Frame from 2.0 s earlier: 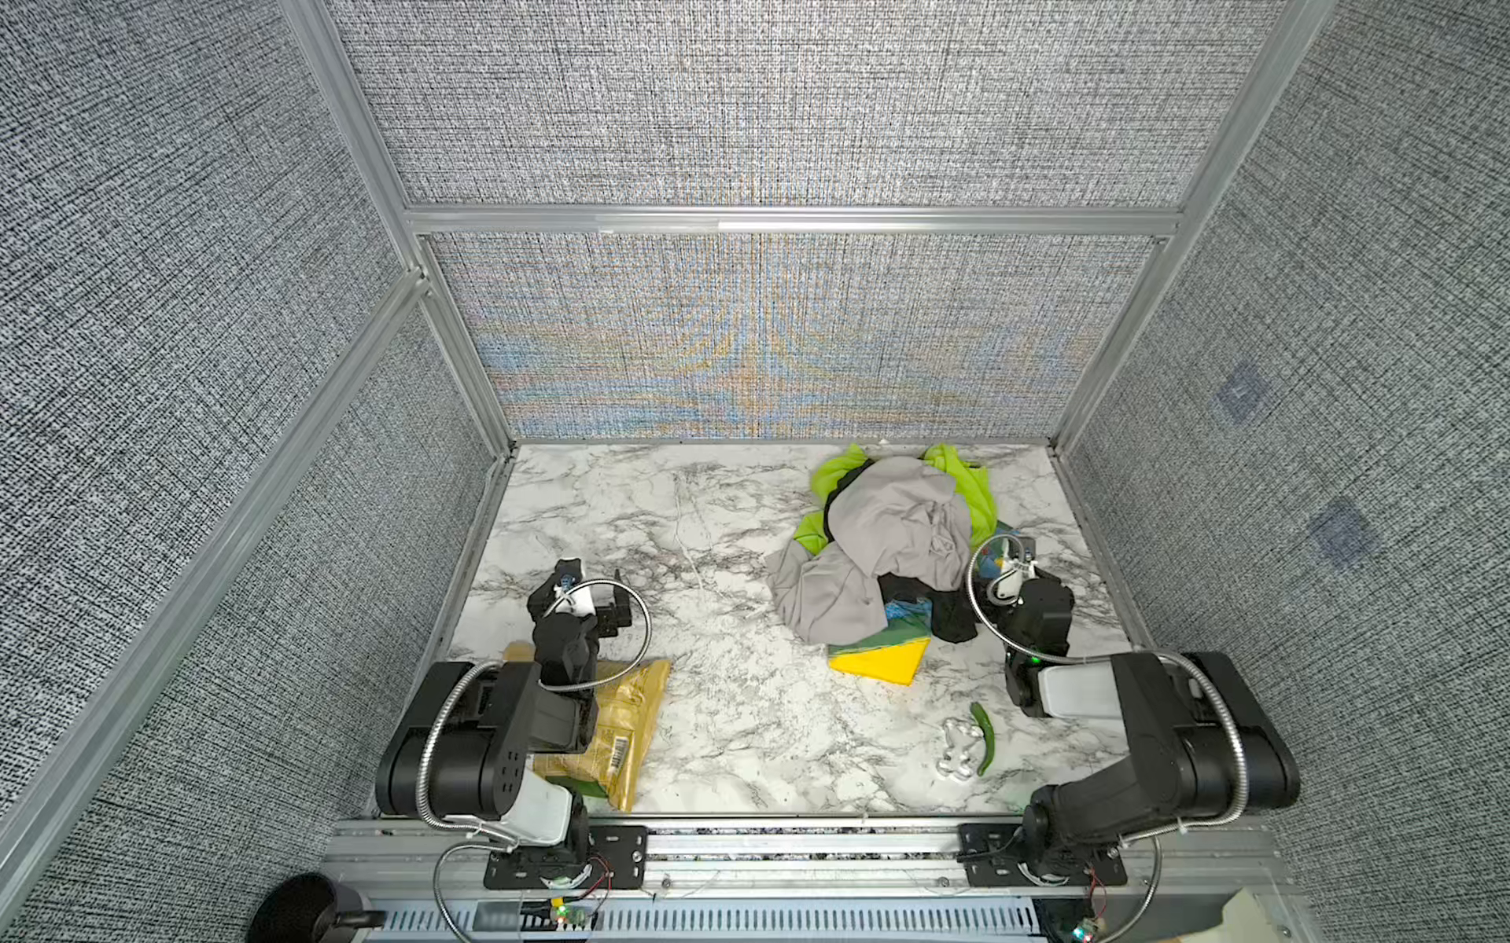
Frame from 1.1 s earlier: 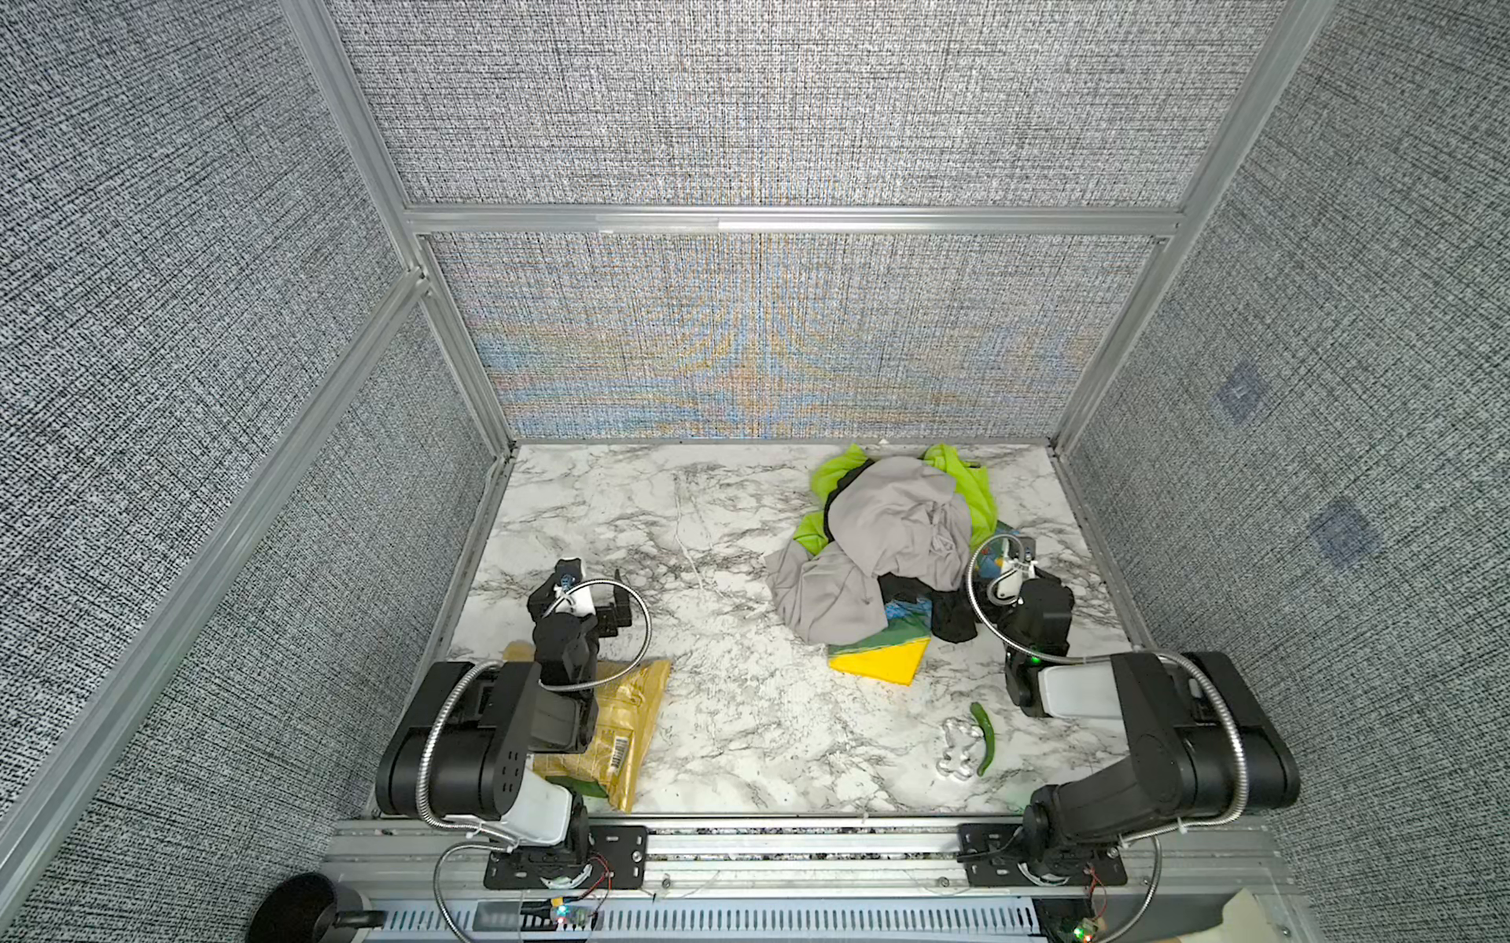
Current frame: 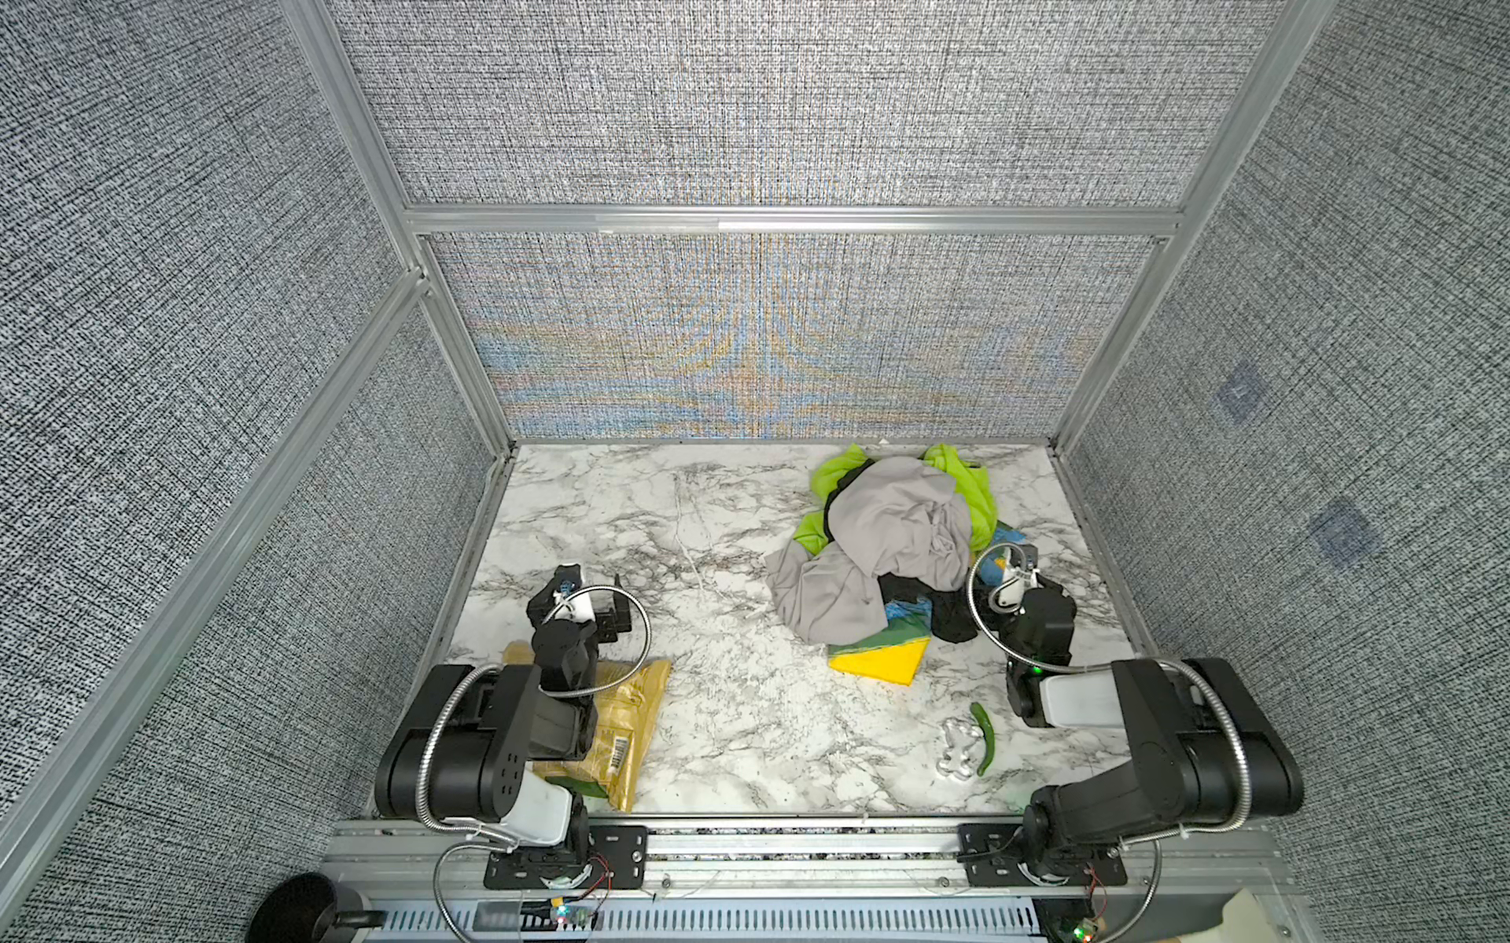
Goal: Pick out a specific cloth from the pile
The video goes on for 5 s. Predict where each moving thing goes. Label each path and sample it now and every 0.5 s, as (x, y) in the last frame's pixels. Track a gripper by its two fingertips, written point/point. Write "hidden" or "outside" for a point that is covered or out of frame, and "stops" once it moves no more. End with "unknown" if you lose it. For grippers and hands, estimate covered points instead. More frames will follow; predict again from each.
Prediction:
robot's left gripper: (556, 582)/(617, 578) (540, 557)/(605, 550) (548, 488)/(613, 477) (679, 469)/(732, 483) (720, 494)/(763, 517) stops
robot's right gripper: (968, 572)/(1027, 574) (987, 546)/(1052, 552) (1023, 483)/(1093, 498) (1005, 501)/(1068, 521) (928, 557)/(985, 567) (873, 595)/(906, 595) (872, 585)/(878, 585) (952, 477)/(957, 478) (925, 480)/(940, 484) (902, 456)/(930, 463) (909, 512)/(964, 524)

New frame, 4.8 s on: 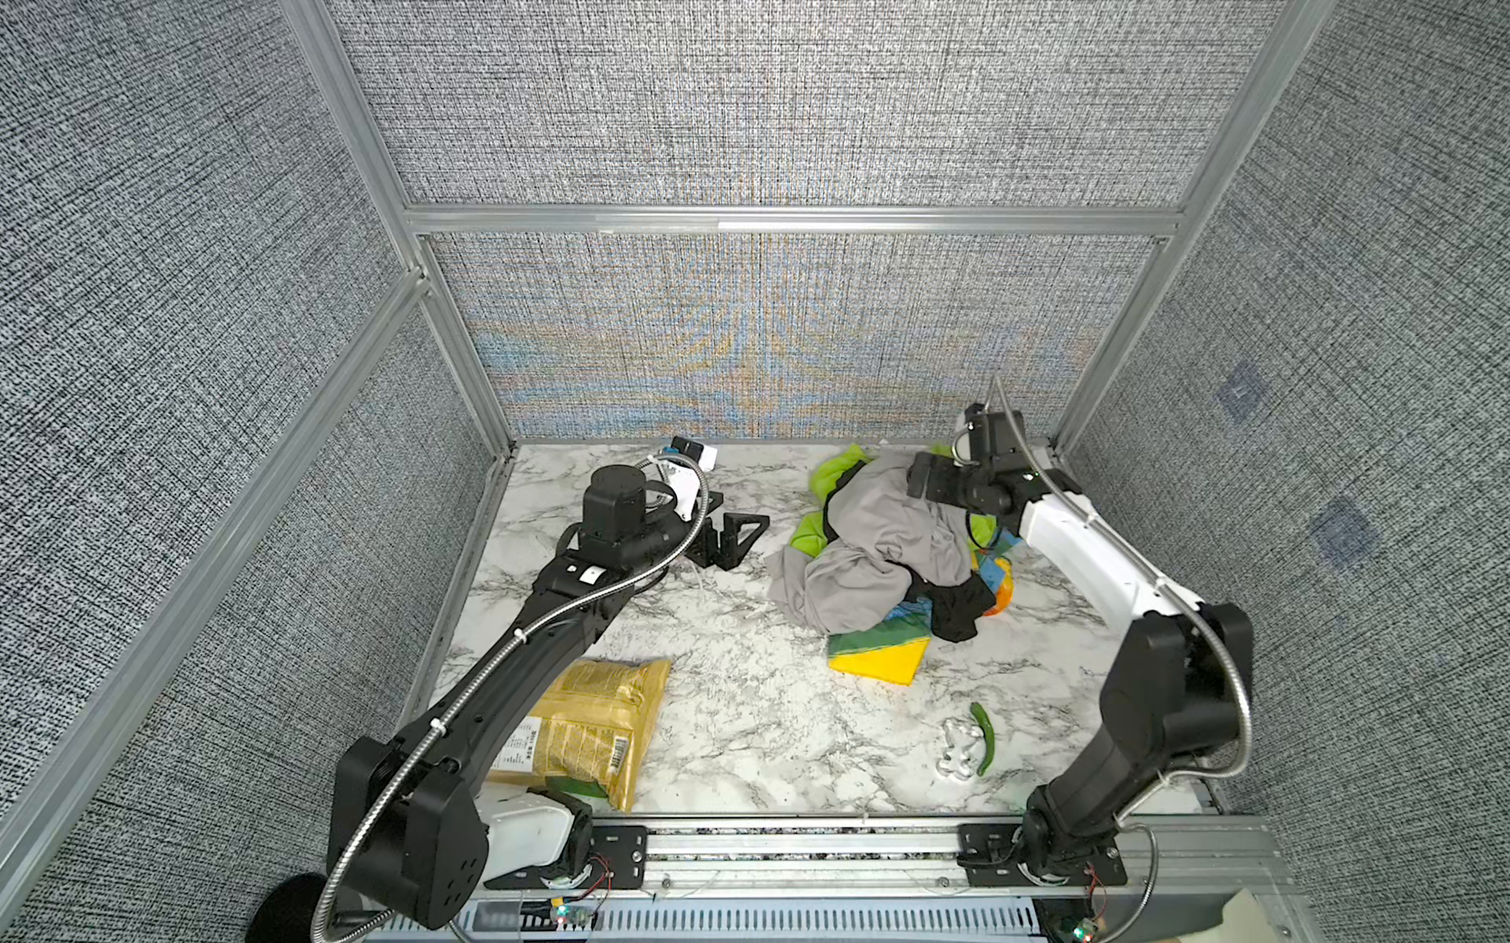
black cloth: (922, 580) (928, 578) (932, 578) (934, 578) (934, 578) (934, 578) (935, 576) (935, 571) (936, 566) (941, 555) (951, 547)
robot's right gripper: (909, 474)/(963, 486) (909, 532)/(929, 536) (905, 466)/(918, 469) (865, 484)/(908, 493) (910, 481)/(966, 492) (947, 565)/(989, 578) (938, 588)/(970, 597) (954, 584)/(958, 586) (973, 563)/(976, 563) (985, 532)/(988, 533) (1009, 509)/(1013, 510)

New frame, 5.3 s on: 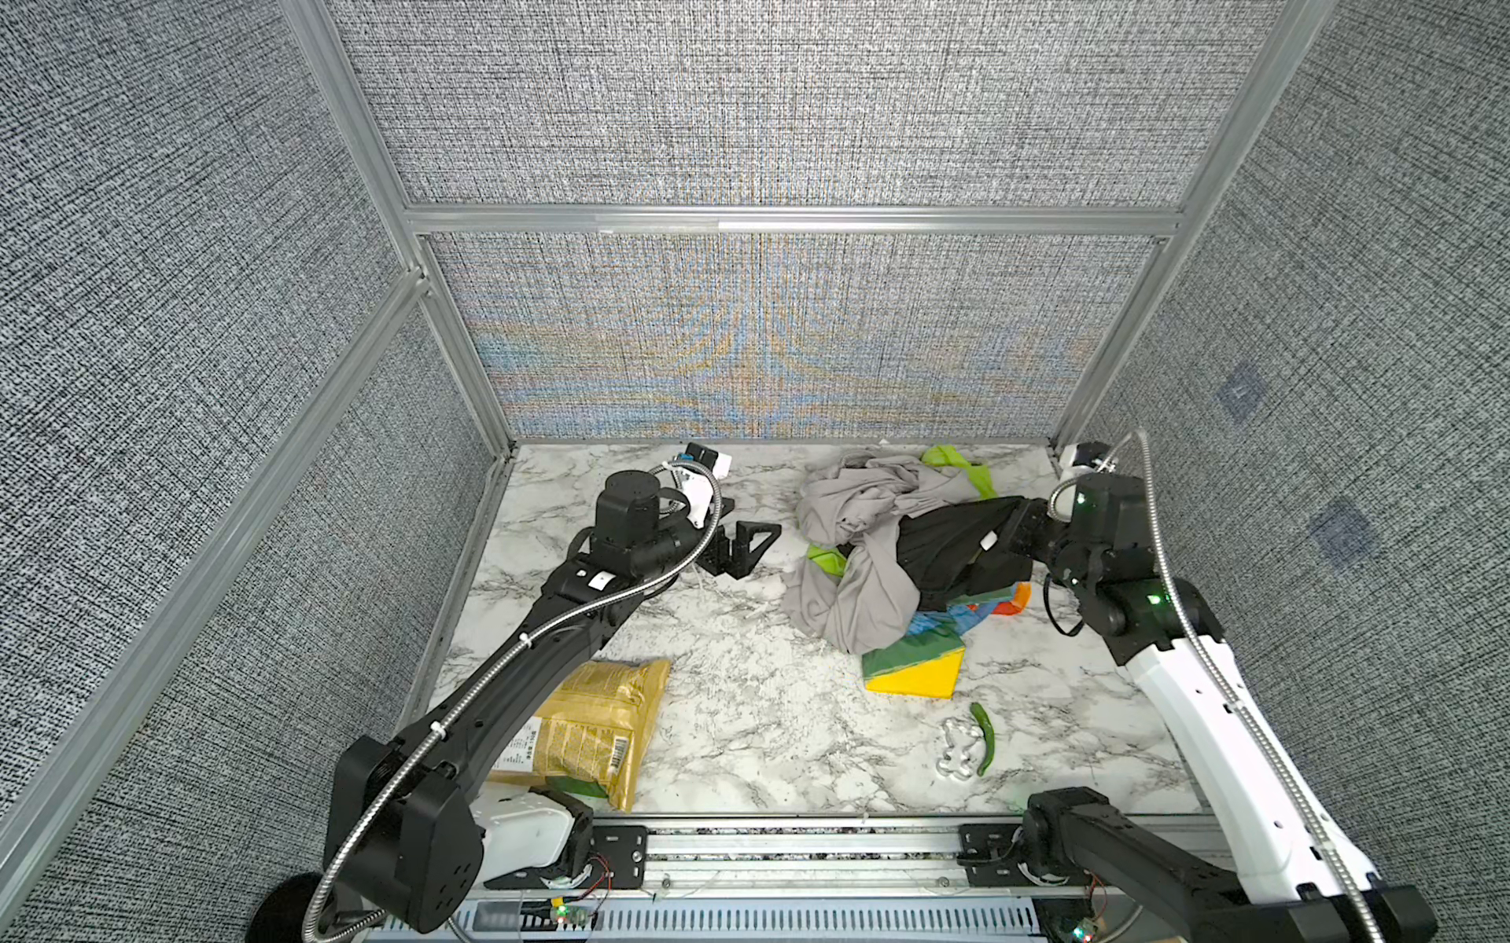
black cloth: (958, 547) (958, 535) (972, 521) (1013, 509) (1077, 481) (1125, 427) (1064, 383) (926, 388) (777, 410) (731, 443) (709, 465)
robot's left gripper: (735, 504)/(779, 529) (736, 505)/(781, 530) (736, 504)/(781, 530) (737, 505)/(781, 531) (739, 504)/(783, 532) (733, 502)/(775, 528) (705, 485)/(744, 509) (666, 471)/(708, 496) (622, 463)/(668, 481) (603, 461)/(655, 480) (602, 463)/(654, 481)
robot's right gripper: (1016, 505)/(1020, 506) (1009, 481)/(1013, 482) (1048, 427)/(1052, 428) (1100, 366)/(1104, 367) (1198, 290)/(1202, 292) (1269, 209)/(1273, 211) (1220, 116)/(1223, 117) (963, 153)/(966, 154) (798, 201)/(802, 200) (723, 268)/(727, 268) (699, 284)/(702, 284)

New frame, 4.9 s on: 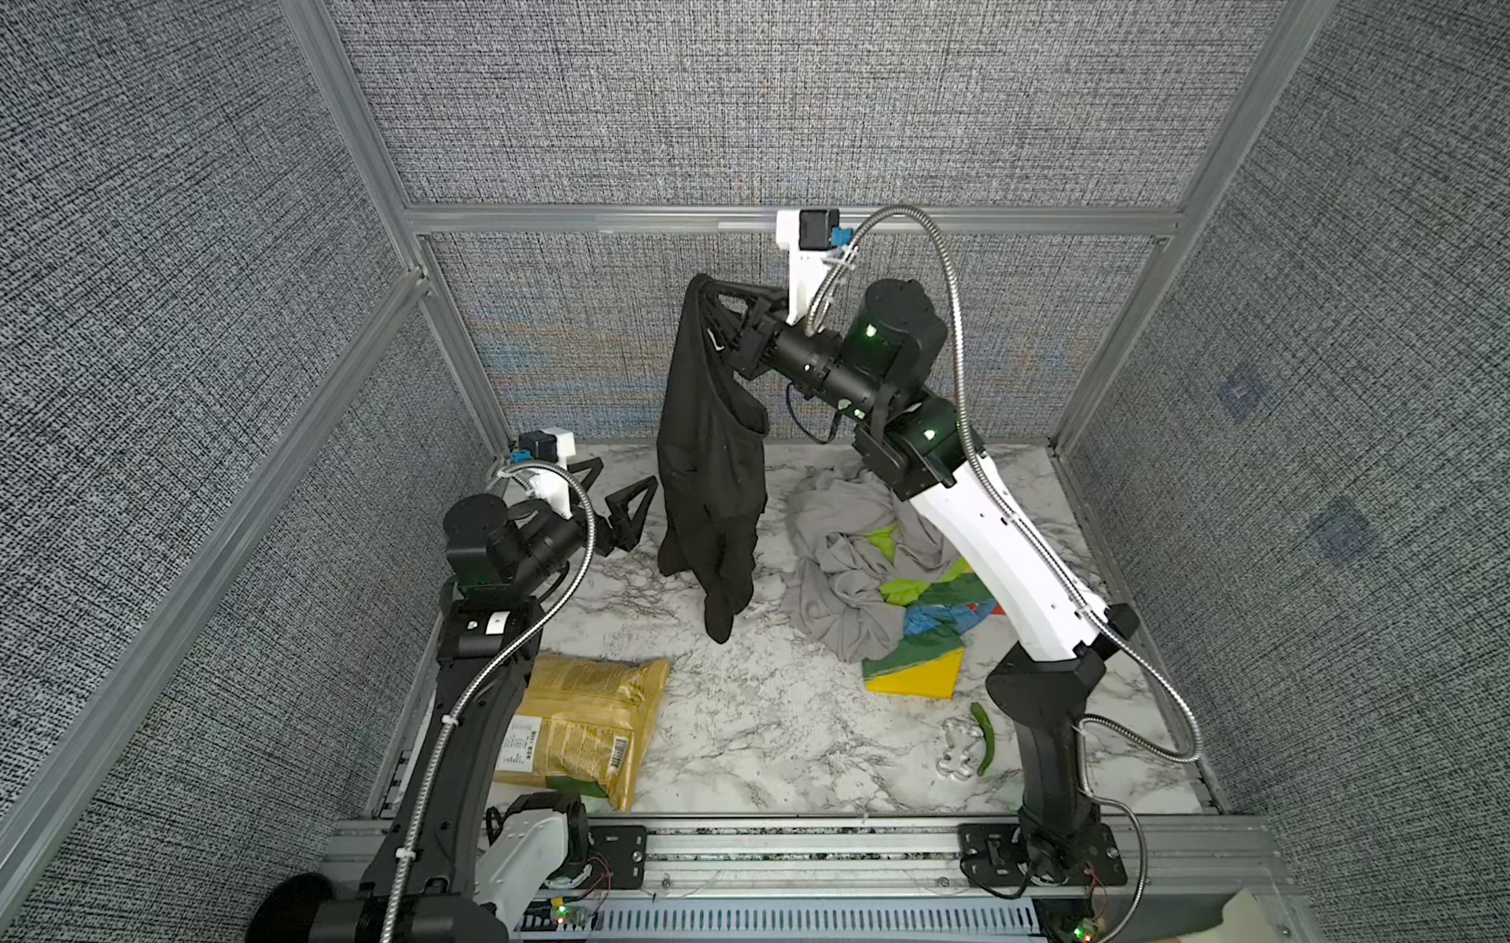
black cloth: (713, 457) (687, 514) (684, 554) (684, 580) (684, 580) (684, 580) (684, 580) (687, 578) stops
robot's left gripper: (601, 462)/(654, 480) (603, 463)/(654, 481) (602, 461)/(653, 476) (604, 512)/(656, 516) (610, 529)/(660, 526) (617, 534)/(666, 530) (623, 537)/(673, 534) (630, 539)/(680, 537) (635, 553)/(685, 550) (652, 587)/(698, 579) (661, 580)/(703, 570)
robot's right gripper: (700, 285)/(703, 284) (679, 361)/(682, 361) (685, 460)/(687, 459) (679, 538)/(681, 537) (700, 551)/(703, 551) (698, 566)/(709, 565) (690, 546)/(717, 544) (758, 558)/(787, 549) (839, 592)/(876, 579) (863, 596)/(911, 581) (871, 596)/(922, 580)

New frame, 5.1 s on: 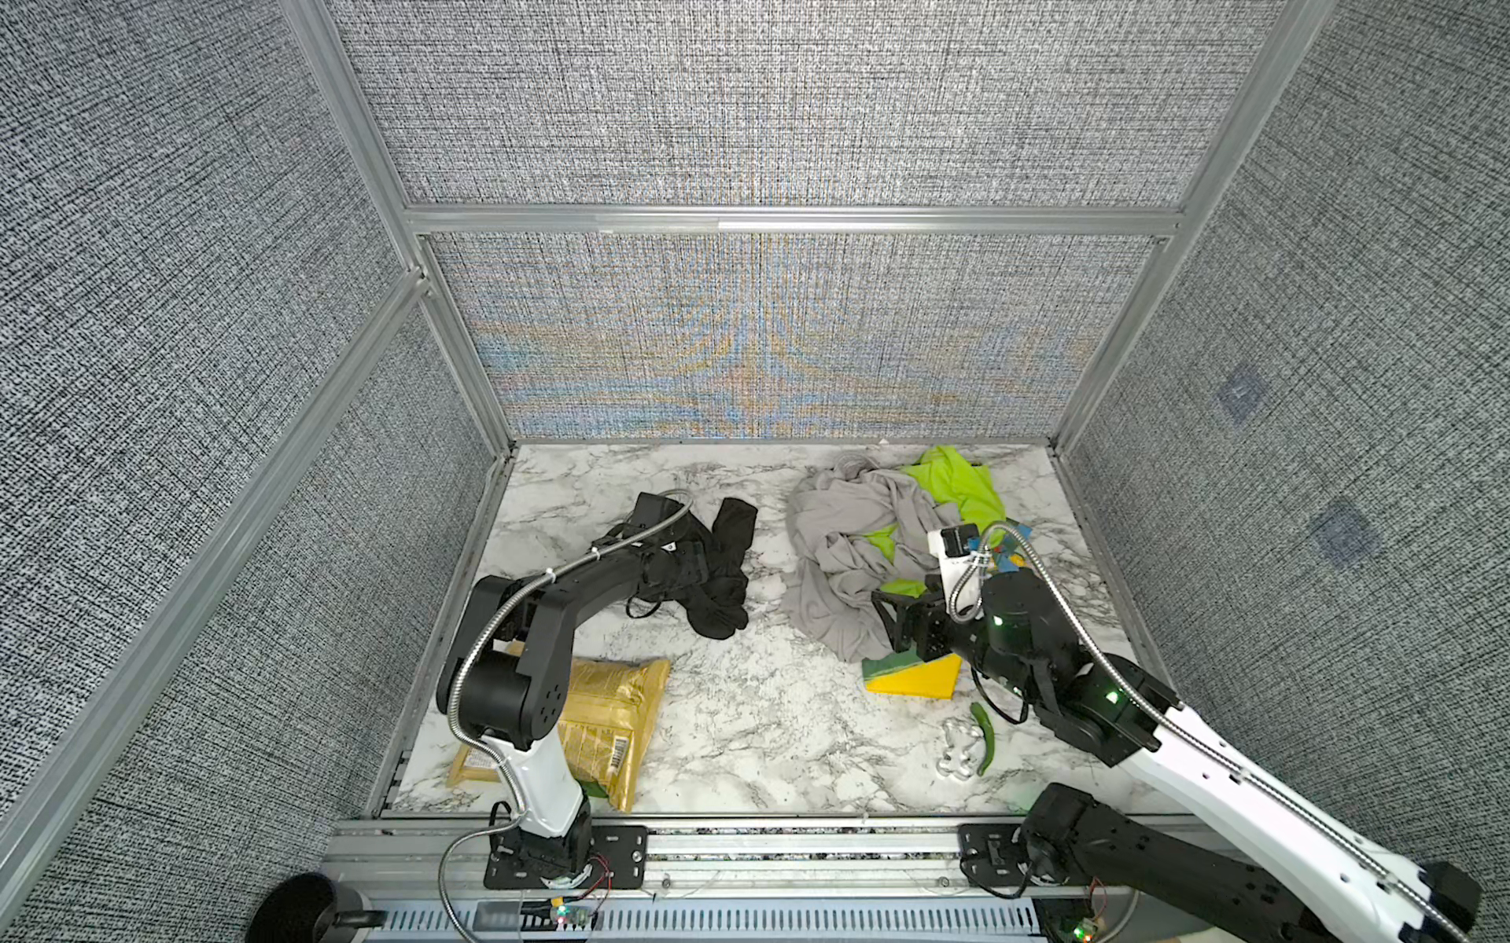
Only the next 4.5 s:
black cloth: (691, 566) (682, 546) (669, 538) stops
robot's left gripper: (662, 578)/(703, 567) (646, 555)/(684, 543) (644, 554)/(682, 540) (635, 542)/(681, 525) (615, 531)/(670, 515) (567, 581)/(627, 564) (556, 583)/(618, 573) stops
robot's right gripper: (873, 595)/(924, 580) (878, 596)/(930, 582) (879, 598)/(931, 584) (880, 599)/(932, 587) (891, 589)/(947, 578) (920, 582)/(985, 572) (940, 576)/(1009, 573) (963, 567)/(1032, 570) (977, 571)/(1040, 577) (968, 580)/(1028, 583)

